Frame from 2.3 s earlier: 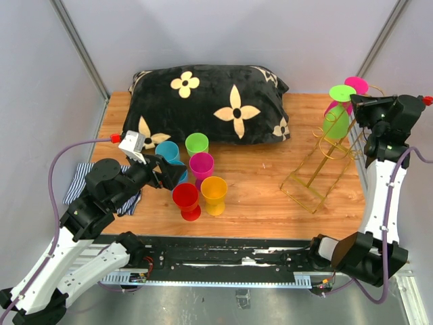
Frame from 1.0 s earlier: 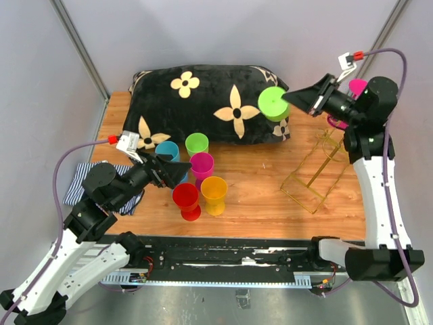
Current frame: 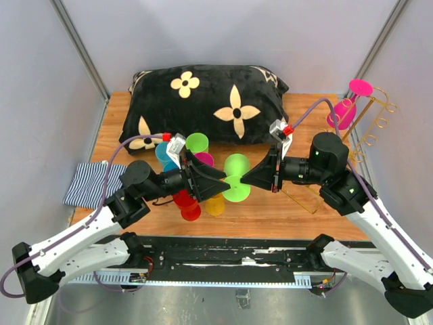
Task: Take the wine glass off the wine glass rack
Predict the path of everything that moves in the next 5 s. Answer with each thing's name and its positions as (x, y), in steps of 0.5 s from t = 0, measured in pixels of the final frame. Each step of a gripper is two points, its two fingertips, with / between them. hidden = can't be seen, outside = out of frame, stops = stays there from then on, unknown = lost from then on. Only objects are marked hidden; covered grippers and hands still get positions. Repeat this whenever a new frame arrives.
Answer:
green wine glass: (237, 175) (239, 174) (242, 173) (242, 170) (246, 168) (252, 166) (257, 168) (261, 171) (262, 174) (261, 177) (260, 179)
robot's left gripper: (225, 175)/(230, 184) (233, 187)/(234, 187) (235, 188)/(235, 188) (236, 189)/(236, 189) (230, 176)/(236, 192) (214, 169)/(223, 182) (205, 168)/(217, 180) (198, 148)/(212, 156) (197, 136)/(207, 140) (205, 138)/(211, 144) (211, 144)/(214, 151)
robot's right gripper: (241, 179)/(241, 179) (245, 181)/(245, 180) (250, 199)/(252, 187) (247, 194)/(247, 194) (254, 196)/(254, 196) (265, 203)/(265, 203) (266, 204)/(266, 204) (272, 207)/(272, 207) (272, 209)/(272, 209) stops

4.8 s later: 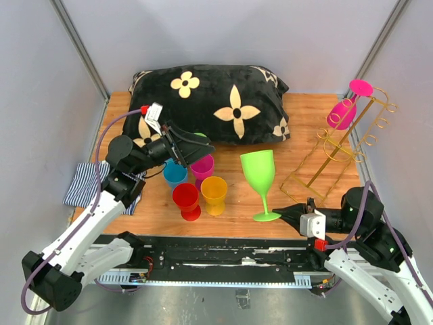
green wine glass: (260, 178) (260, 179) (258, 182) (262, 186) (261, 188) (256, 193) (252, 198) (245, 175) (244, 159) stops
robot's left gripper: (209, 140)/(213, 147) (212, 145)/(213, 153) (215, 150)/(216, 158) (225, 156)/(227, 165) (226, 154)/(228, 165) (235, 147)/(237, 163) (247, 192)/(246, 194) (246, 172)/(246, 173) (245, 156)/(246, 156) (255, 163)/(256, 164) (257, 158)/(257, 159)
robot's right gripper: (271, 212)/(271, 211) (272, 213)/(272, 212) (271, 215)/(271, 215) (274, 219)/(274, 218) (274, 220)/(274, 220) (267, 227)/(267, 226) (268, 226)/(267, 226) (276, 231)/(278, 204) (284, 225)/(293, 196) (286, 211)/(301, 183) (289, 207)/(307, 180)

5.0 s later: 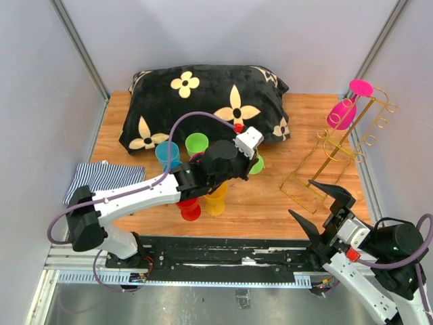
robot's left gripper: (257, 158)/(257, 158) (252, 169)/(252, 169) (247, 162)/(248, 163) (236, 161)/(249, 169) (231, 151)/(252, 163) (224, 136)/(250, 148) (202, 132)/(228, 142) (186, 145)/(208, 153) (189, 155)/(209, 164) (184, 159)/(203, 167) (184, 162)/(203, 171)
robot's right gripper: (289, 208)/(307, 180) (289, 208)/(307, 179) (288, 208)/(307, 179) (288, 203)/(308, 175) (290, 203)/(311, 174) (290, 200)/(311, 172) (297, 174)/(325, 151) (311, 132)/(347, 122) (330, 100)/(367, 100) (345, 96)/(375, 104) (361, 94)/(382, 108)

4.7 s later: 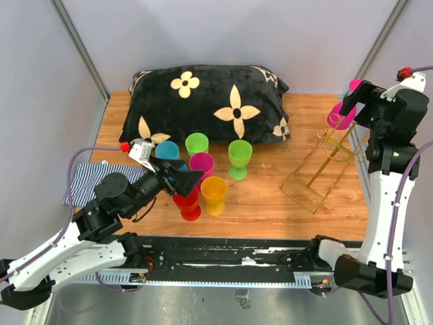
pink wine glass: (346, 106) (346, 106) (346, 106) (345, 106) (343, 106) (343, 105) (341, 104) (338, 103) (332, 104) (309, 125) (296, 137)
robot's left gripper: (184, 161)/(203, 169) (184, 162)/(203, 171) (186, 162)/(205, 171) (191, 161)/(210, 170) stops
robot's right gripper: (347, 98)/(376, 109) (360, 96)/(376, 109) (362, 89)/(376, 99) (364, 85)/(375, 93) (363, 84)/(370, 91) (361, 85)/(368, 93) (362, 86)/(369, 93) (363, 88)/(364, 90) (365, 89)/(366, 90) (363, 87)/(367, 92) (354, 73)/(362, 79)

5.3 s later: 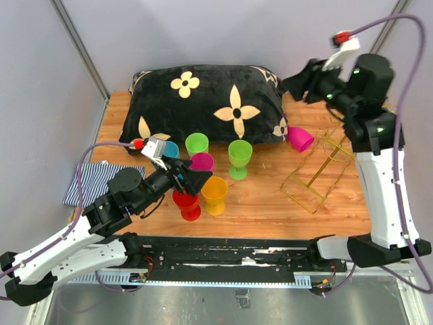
pink wine glass: (296, 137) (298, 133) (303, 130) (308, 127) (308, 127) hidden hidden hidden (302, 132) stops
gold wire wine glass rack: (336, 150) (336, 150) (336, 150) (336, 150) (336, 150) (336, 150) (338, 147) (342, 145) (346, 144) stops
robot's left gripper: (192, 161)/(211, 170) (179, 159)/(197, 167) (178, 161)/(196, 170) (176, 161)/(194, 170) (176, 161)/(194, 170) (178, 162)/(198, 170) (173, 162)/(193, 171) (174, 162)/(193, 170) (176, 162)/(196, 170) (180, 161)/(201, 170) (179, 161)/(200, 170)
robot's right gripper: (285, 80)/(296, 78) (268, 134)/(276, 132) (274, 144)/(284, 139) (284, 122)/(294, 116) (287, 113)/(295, 106) (295, 104)/(304, 98) (296, 117)/(305, 110) (296, 127)/(306, 120) (294, 131)/(307, 123) (295, 130)/(303, 125) (303, 118)/(305, 117)

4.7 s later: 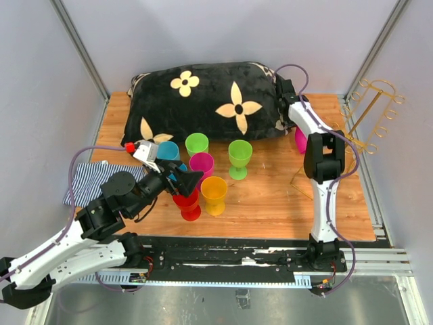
pink wine glass: (302, 134) (304, 129) (284, 146) (266, 160) (261, 166) (260, 173) (258, 176) (258, 182) (263, 191) (259, 194) (248, 193)
robot's left gripper: (181, 162)/(202, 170) (181, 162)/(200, 171) (204, 167)/(219, 184) (233, 189)/(247, 220) (223, 174)/(245, 197) (241, 182)/(245, 186) (239, 178)/(240, 179) (240, 173)/(240, 173) (242, 179)/(242, 180) (247, 190)/(247, 190) (238, 181)/(239, 182)
robot's right gripper: (297, 125)/(299, 124) (300, 112)/(303, 111) (292, 116)/(295, 116) (269, 141)/(271, 142) (264, 148)/(265, 149) (266, 155)/(267, 156) (263, 160)/(270, 165) (277, 170)/(293, 171) (294, 172)/(312, 168) (309, 168)/(331, 163) (308, 169)/(330, 165)

